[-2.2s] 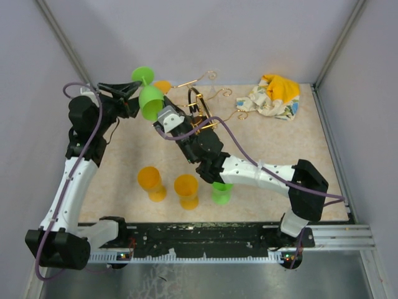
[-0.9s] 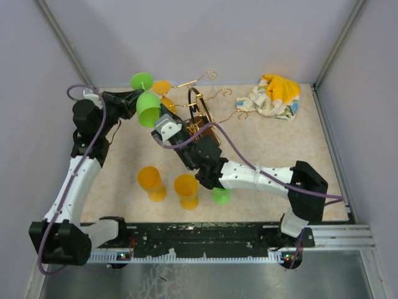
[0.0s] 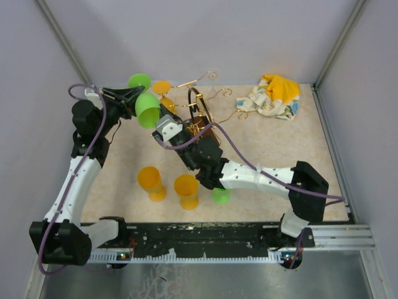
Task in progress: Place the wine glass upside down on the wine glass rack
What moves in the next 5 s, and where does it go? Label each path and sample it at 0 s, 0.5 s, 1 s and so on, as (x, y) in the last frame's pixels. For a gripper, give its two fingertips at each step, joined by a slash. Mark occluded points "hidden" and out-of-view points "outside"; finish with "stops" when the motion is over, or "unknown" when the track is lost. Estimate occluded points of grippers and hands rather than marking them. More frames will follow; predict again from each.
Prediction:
green plastic wine glass: (146, 103) (143, 106) (150, 108) (128, 107) (124, 119) (138, 125) (156, 131) (165, 130) (171, 128) (176, 129) (179, 131)
robot's left gripper: (146, 94)/(144, 87) (147, 95)/(144, 87) (147, 90)/(147, 90) (120, 88)/(120, 88) (122, 103)/(122, 103) (143, 114)/(143, 114) (160, 119)/(160, 119) (169, 119)/(169, 119) (177, 116)/(177, 116) (180, 118)/(180, 118) (184, 122)/(184, 122)
robot's right gripper: (158, 105)/(159, 104) (157, 107)/(158, 107) (156, 113)/(165, 105) (187, 111)/(208, 99) (200, 115)/(223, 103) (209, 117)/(234, 105) (217, 118)/(242, 107) (218, 120)/(244, 109) stops

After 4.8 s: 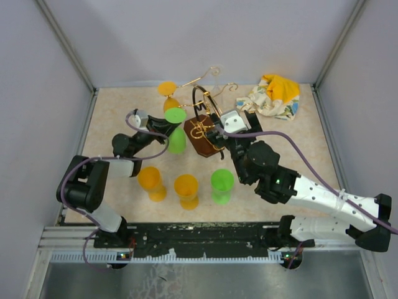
green plastic wine glass: (176, 131) (184, 131) (186, 127) (185, 122) (180, 121) (177, 121) (178, 123) (175, 120) (176, 118) stops
robot's left gripper: (181, 121)/(181, 121) (189, 121)/(189, 121) (191, 117)/(191, 117) (187, 111)/(187, 111) (182, 106)/(182, 106) (177, 109)/(177, 109) (178, 113)/(181, 118) (162, 119)/(168, 125) (139, 106)/(147, 111) (122, 96)/(133, 98) (122, 132)/(134, 131)
robot's right gripper: (219, 121)/(245, 110) (220, 122)/(245, 111) (221, 121)/(246, 111) (220, 122)/(245, 111) (219, 122)/(244, 111) (217, 124)/(241, 112) (216, 125)/(240, 113) (214, 126)/(239, 114) (199, 121)/(224, 107) (182, 139)/(202, 122) (186, 141)/(208, 125)

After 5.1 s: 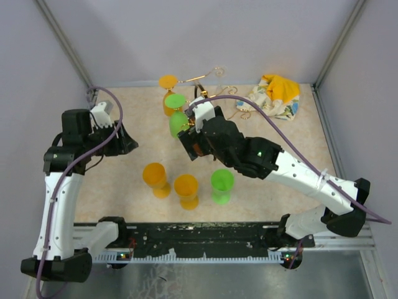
orange plastic wine glass: (157, 179) (157, 179) (157, 178) (151, 162) (125, 114) (141, 95) (157, 75) (168, 64) (167, 67) (171, 70) (171, 68)
robot's left gripper: (126, 145)/(137, 144) (136, 169)/(146, 167) (143, 174)/(149, 173) (138, 160)/(138, 160) (103, 112)/(103, 112) (117, 65)/(117, 65) (142, 70)/(142, 70) (148, 77)/(148, 77) (148, 79)/(148, 79) (151, 81)/(151, 81) (153, 82)/(153, 82)
robot's right gripper: (186, 141)/(209, 125) (187, 142)/(209, 126) (187, 143)/(210, 127) (187, 144)/(210, 128) (183, 142)/(206, 126) (198, 76)/(219, 73) (195, 56)/(201, 61) (186, 55)/(188, 60) (177, 58)/(180, 62) (174, 57)/(177, 60) (173, 57)/(174, 58)

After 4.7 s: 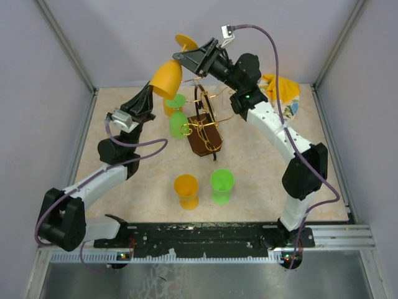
orange plastic wine glass: (171, 70) (171, 66) (174, 68) (201, 60) (246, 69) (261, 93) (253, 105) (238, 111) (232, 114) (229, 110) (232, 109)
robot's left gripper: (152, 82)/(152, 82) (156, 82)/(156, 82) (157, 83)/(166, 87) (156, 93)/(172, 101) (149, 81)/(166, 87) (137, 87)/(154, 90) (140, 90)/(156, 94) (142, 90)/(157, 94) stops
robot's right gripper: (173, 56)/(175, 59) (173, 52)/(174, 53) (170, 53)/(171, 54) (192, 45)/(194, 45) (261, 43)/(264, 43) (266, 90)/(268, 90) (251, 94)/(254, 94) (236, 101)/(238, 100) (230, 106)/(231, 104) (226, 101)/(227, 99) (228, 97)/(230, 96)

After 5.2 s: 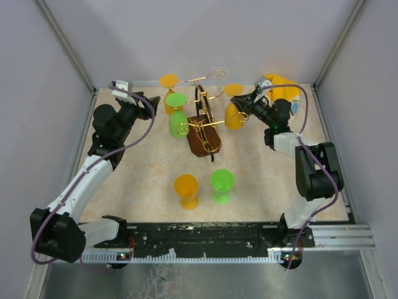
orange plastic wine glass: (187, 191) (187, 191) (187, 191) (187, 191) (187, 191) (187, 191) (186, 191) (178, 184) (159, 148) (146, 115) (156, 57)
robot's left gripper: (143, 93)/(159, 97) (144, 93)/(159, 97) (143, 97)/(158, 101) (138, 101)/(156, 107) (155, 145)/(170, 151) (169, 176)/(183, 182) (173, 180)/(177, 181) (168, 177)/(168, 177) (146, 144)/(146, 144) (129, 115)/(129, 115) (140, 56)/(140, 56)
robot's right gripper: (232, 98)/(233, 97) (233, 101)/(235, 100) (236, 108)/(243, 103) (248, 114)/(266, 108) (257, 121)/(277, 121) (260, 125)/(281, 126) (261, 124)/(283, 126) (262, 124)/(284, 125) (263, 121)/(287, 122) (263, 121)/(288, 122) (258, 117)/(281, 118)

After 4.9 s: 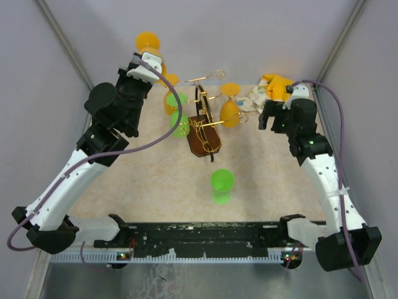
orange plastic wine glass: (151, 58) (191, 52) (198, 65) (201, 71) (204, 75) (206, 71) (203, 75) (218, 76) (256, 90) (269, 131) (255, 149)
robot's left gripper: (138, 61)/(138, 61) (174, 59)/(174, 59) (178, 77)/(178, 77) (180, 82)/(180, 82) (184, 84)/(184, 84) (188, 87)/(188, 87) (186, 87)/(196, 94) (184, 99)/(200, 113) (179, 100)/(196, 113) (159, 91)/(178, 99) (156, 91)/(174, 99)
robot's right gripper: (260, 117)/(284, 119) (243, 85)/(257, 86) (225, 64)/(229, 64) (220, 59)/(222, 59) (211, 60)/(212, 60) (211, 51)/(211, 51) (205, 54)/(205, 54) (218, 54)/(219, 54) (263, 72)/(266, 72) (270, 114)/(273, 114) (250, 136)/(252, 135)

